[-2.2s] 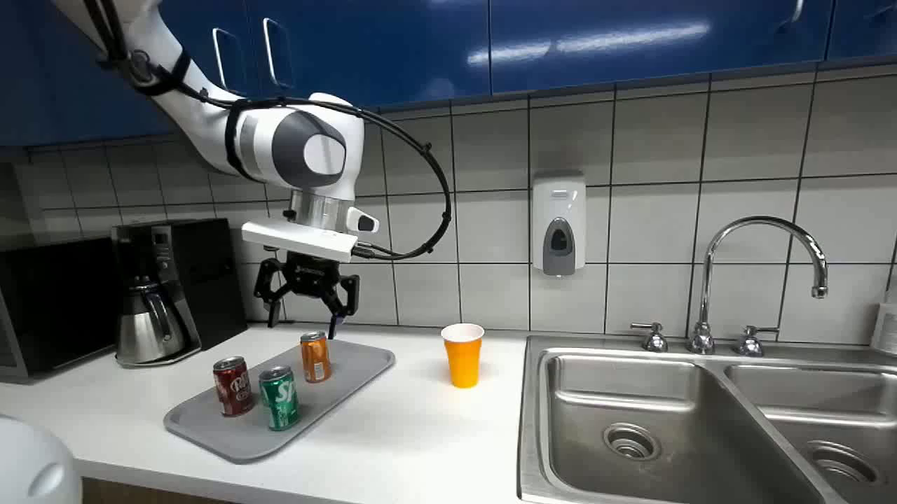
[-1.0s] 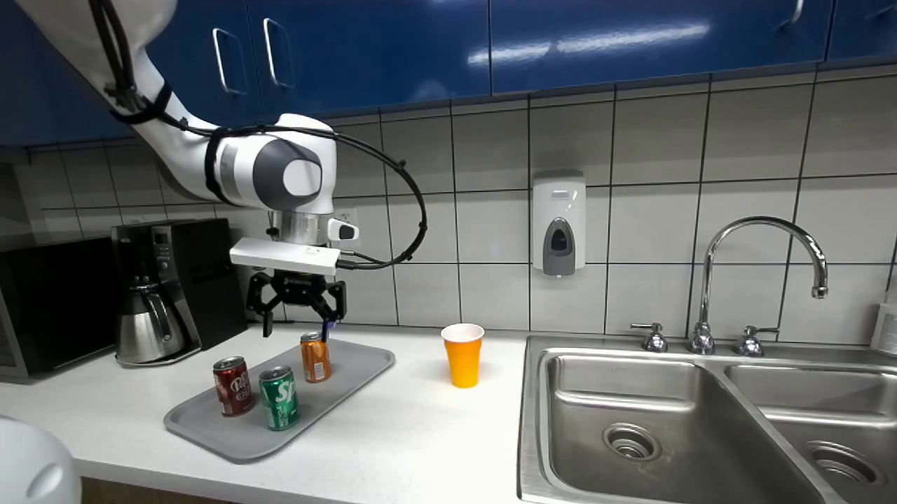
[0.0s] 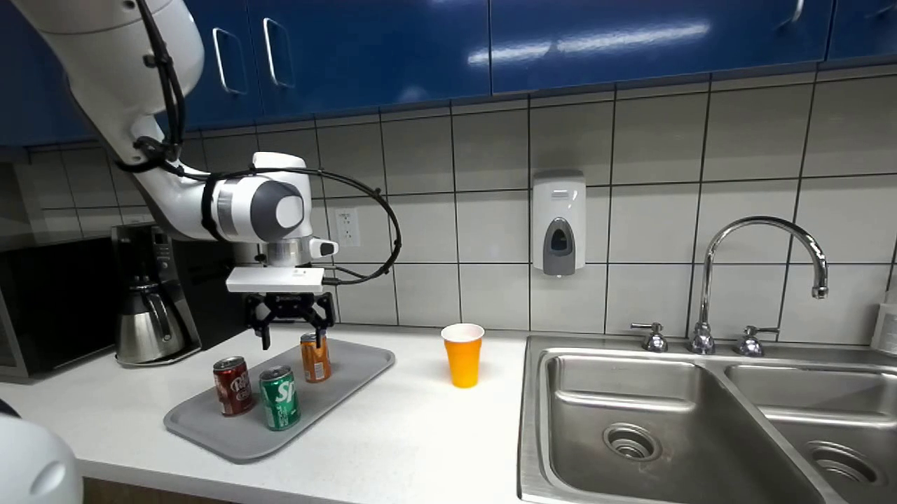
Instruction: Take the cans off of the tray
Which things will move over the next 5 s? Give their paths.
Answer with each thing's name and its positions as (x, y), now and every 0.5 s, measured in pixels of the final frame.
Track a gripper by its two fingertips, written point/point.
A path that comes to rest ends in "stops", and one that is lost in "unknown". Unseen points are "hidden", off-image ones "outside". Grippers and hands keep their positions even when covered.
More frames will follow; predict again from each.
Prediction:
orange soda can: (315, 357) (315, 357) (315, 357) (315, 357) (315, 357) (315, 357) (315, 356) (322, 352) (331, 346) (348, 344) (373, 347)
gripper: (318, 345)/(270, 348) (322, 345)/(276, 349) (329, 347)/(286, 353) (332, 351)/(291, 358) (333, 350)/(293, 358) (333, 349)/(298, 357) (329, 353)/(304, 358) (333, 349)/(308, 355) (344, 341)/(319, 346) (361, 339)/(335, 343) (386, 343)/(360, 347)

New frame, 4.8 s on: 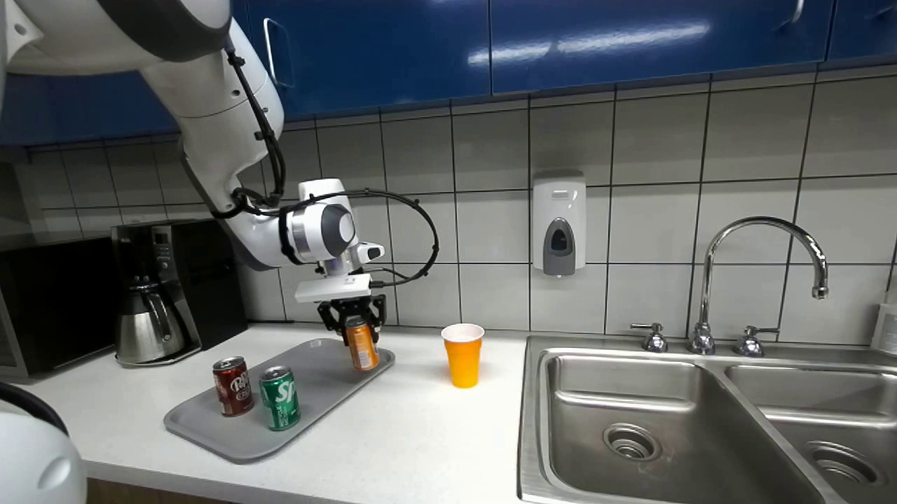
orange soda can: (362, 344) (382, 353) (397, 363) (414, 373) stops
gripper: (375, 340)/(350, 344) (398, 350)/(373, 353) (411, 360)/(385, 363) (428, 370)/(401, 371) (434, 372)/(404, 372) (440, 351)/(402, 353) (434, 335)/(395, 336) (413, 316)/(374, 320) (382, 308)/(341, 314) (337, 314)/(294, 319) (320, 330)/(275, 335)

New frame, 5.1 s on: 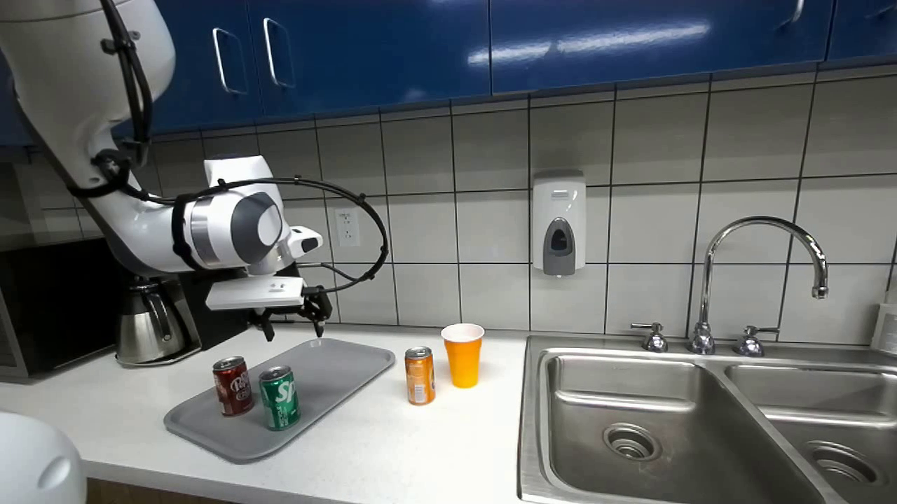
green Sprite can: (279, 398) (279, 398) (279, 398) (279, 398) (279, 398) (279, 398) (279, 398) (279, 395) (279, 392) (282, 388) (297, 384)
gripper: (319, 332)/(273, 338) (312, 347)/(264, 354) (304, 360)/(255, 369) (298, 376)/(247, 386) (296, 382)/(245, 393) (298, 383)/(247, 394) (300, 384)/(250, 394) (297, 388)/(256, 395) (294, 389)/(261, 395) (297, 377)/(265, 383) (311, 367)/(280, 373)

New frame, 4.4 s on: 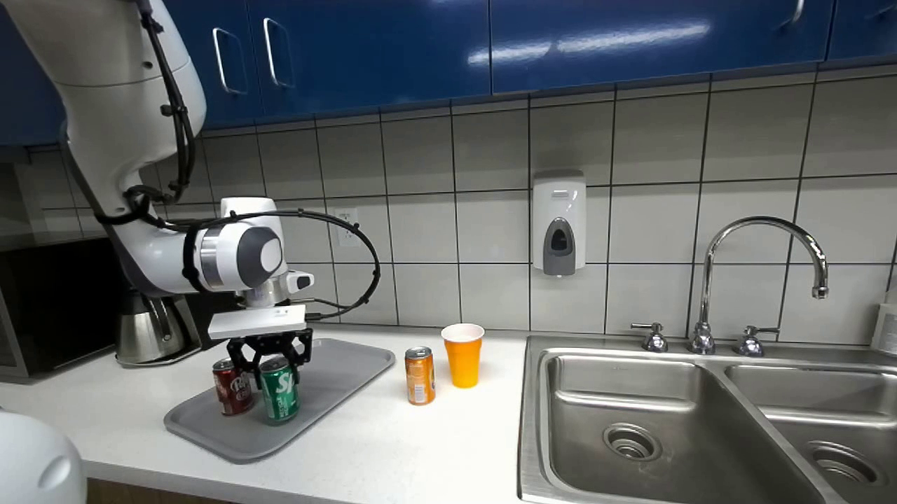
green Sprite can: (279, 389) (294, 385) (309, 381) (327, 383) (347, 390) (354, 396) (357, 402) (359, 408) (359, 412) stops
gripper: (296, 380)/(263, 387) (308, 368)/(276, 374) (325, 369)/(293, 374) (345, 374)/(313, 379) (364, 382)/(332, 386) (377, 390)/(345, 393) (379, 397)/(347, 397) (377, 401)/(346, 399) (376, 404)/(345, 402) (382, 402)/(337, 399) (384, 383)/(339, 381)

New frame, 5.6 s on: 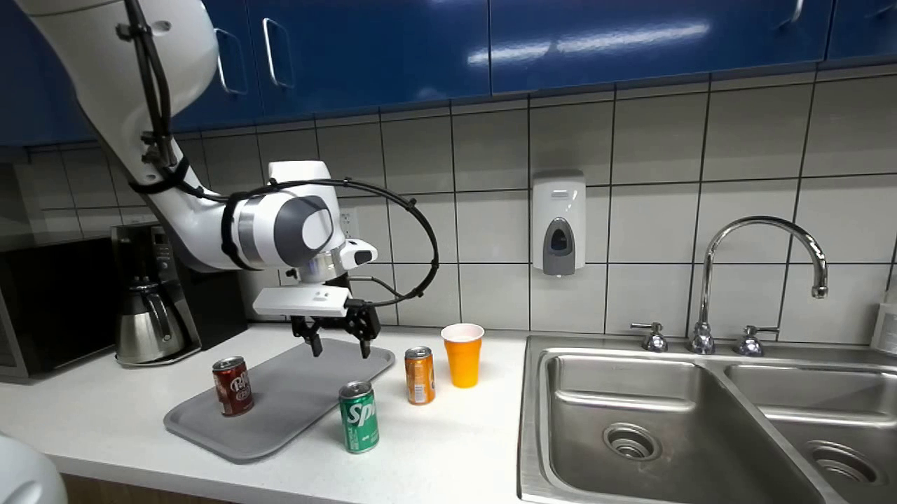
gripper: (366, 354)/(320, 355) (335, 341)/(288, 344) (300, 339)/(251, 346) (283, 339)/(232, 349) (267, 347)/(214, 359) (252, 359)/(198, 372) (243, 372)/(188, 385) (243, 374)/(190, 389) (247, 374)/(196, 389) (250, 372)/(201, 387) (251, 373)/(208, 386)

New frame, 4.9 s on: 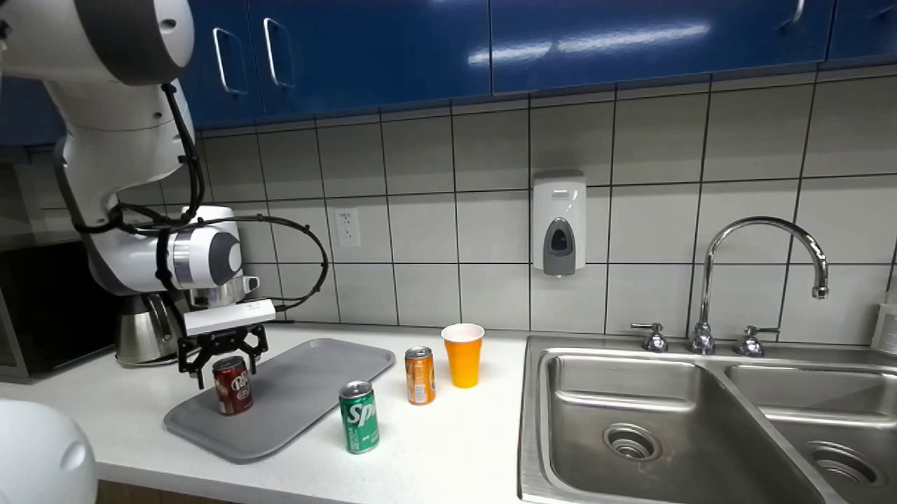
dark red Dr Pepper can: (233, 386) (231, 386) (228, 384) (223, 374) (211, 368) (194, 368) (183, 368) (174, 367) (167, 368) (163, 372) (159, 376)
gripper: (252, 371)/(205, 386) (248, 375)/(216, 386) (245, 372)/(213, 383) (239, 364)/(207, 374) (229, 358)/(197, 369) (210, 359)/(177, 372) (198, 355)/(165, 369) (191, 353)/(158, 367) (184, 358)/(151, 372) (177, 362)/(145, 377) (171, 365)/(141, 380)

